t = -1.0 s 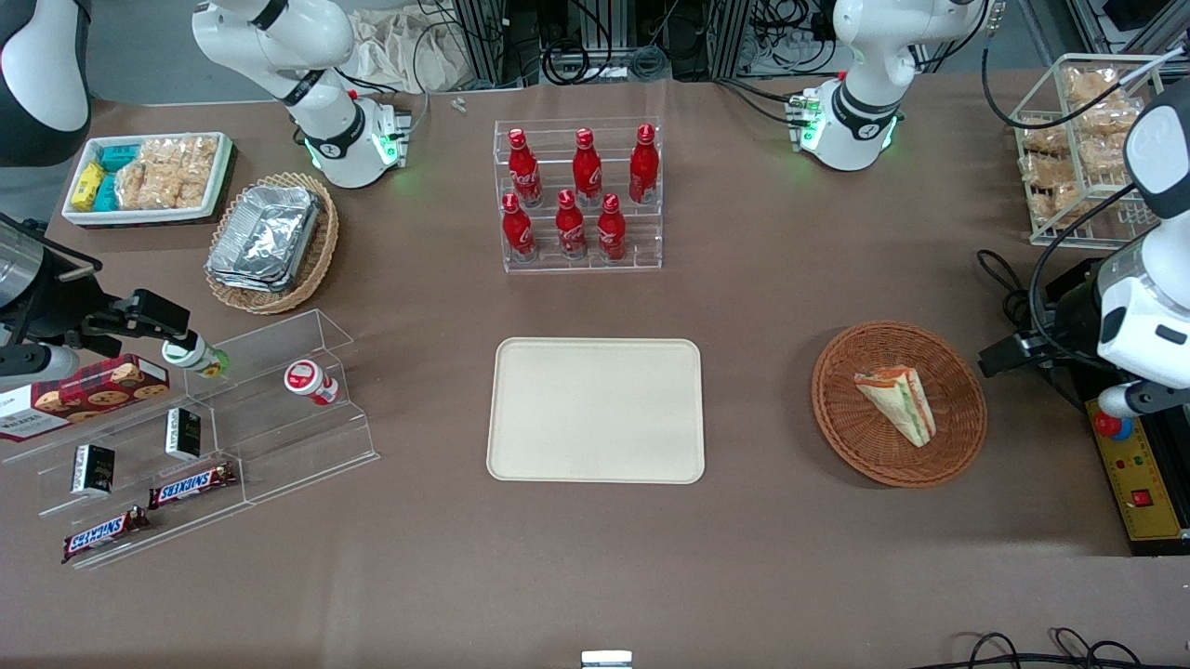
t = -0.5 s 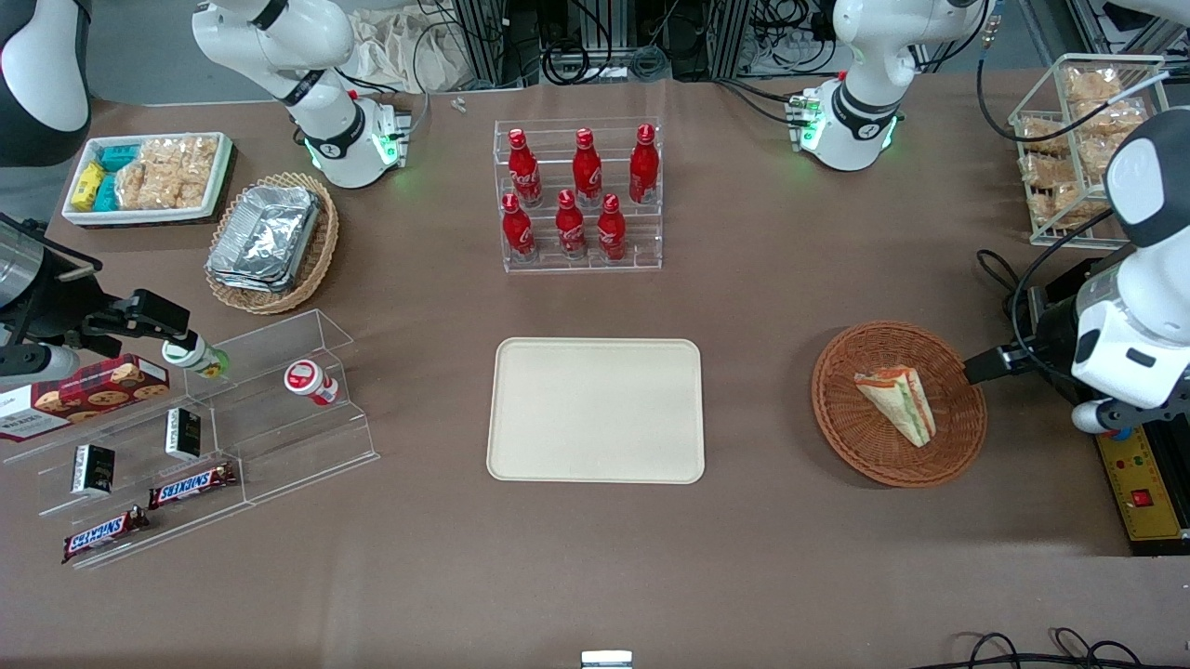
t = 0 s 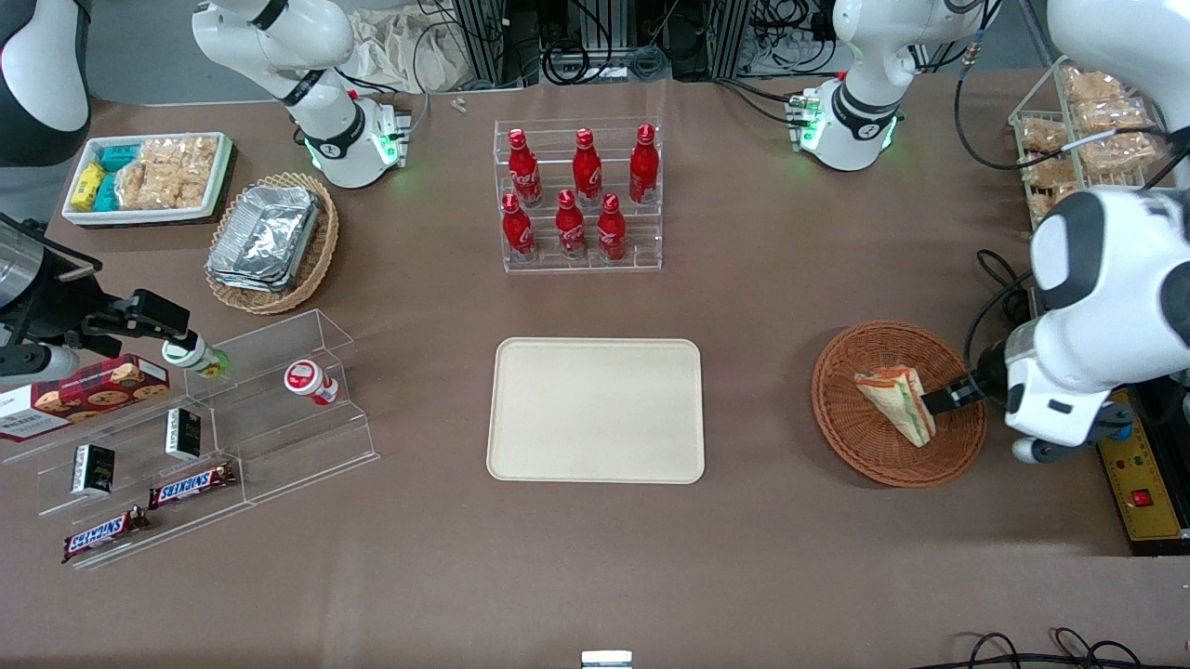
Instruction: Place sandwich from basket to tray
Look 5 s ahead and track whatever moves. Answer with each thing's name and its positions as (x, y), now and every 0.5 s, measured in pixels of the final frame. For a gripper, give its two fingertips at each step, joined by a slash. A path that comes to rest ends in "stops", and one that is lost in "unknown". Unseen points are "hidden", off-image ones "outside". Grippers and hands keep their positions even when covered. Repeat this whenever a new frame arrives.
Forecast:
wrapped triangular sandwich: (898, 401) (898, 401) (898, 401) (898, 403) (906, 404) (931, 400) (903, 403) (799, 442) (707, 438) (676, 432) (668, 431)
gripper: (930, 404)/(984, 378) (893, 410)/(938, 383) (875, 403)/(916, 376) (874, 410)/(908, 388) (888, 412)/(896, 406) (921, 403)/(929, 398) (896, 385)/(907, 384) (791, 424)/(799, 426) (693, 421)/(701, 423) (672, 415)/(680, 417) (664, 419)/(674, 419)

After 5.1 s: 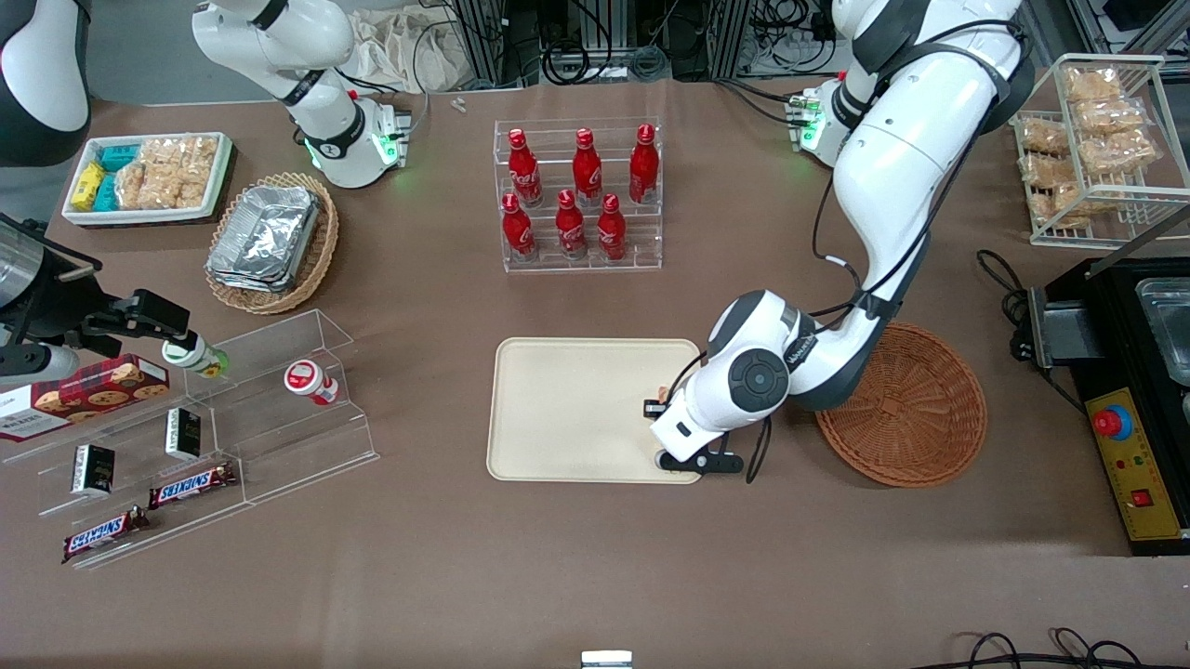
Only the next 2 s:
gripper: (662, 419)/(676, 420) (656, 426)/(705, 427) (773, 441)/(835, 432) (904, 427)/(969, 407) (1020, 370)/(1091, 351)

